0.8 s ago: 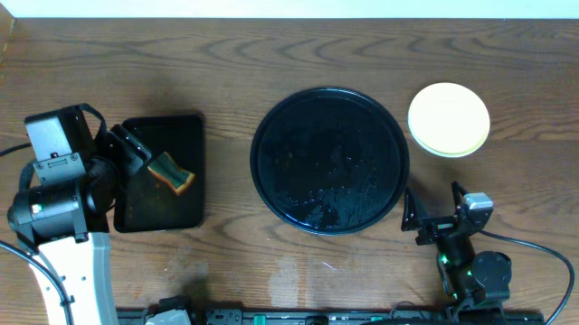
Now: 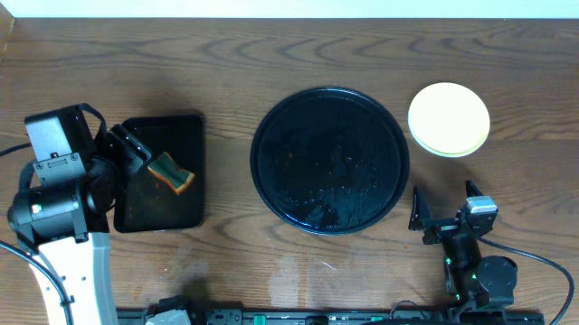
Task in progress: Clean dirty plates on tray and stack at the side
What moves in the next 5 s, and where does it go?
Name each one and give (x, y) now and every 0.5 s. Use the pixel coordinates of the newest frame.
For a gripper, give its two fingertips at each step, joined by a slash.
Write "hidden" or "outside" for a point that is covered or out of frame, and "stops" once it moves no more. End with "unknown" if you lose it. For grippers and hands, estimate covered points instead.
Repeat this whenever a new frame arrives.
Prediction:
robot's left gripper: (103, 173)/(134, 143) (103, 173)/(134, 143) (103, 173)/(134, 143) (110, 189)/(143, 160) (138, 188)/(178, 175) (146, 189)/(185, 182) (154, 177)/(192, 174) (157, 178)/(195, 176) (157, 186)/(196, 184) stops

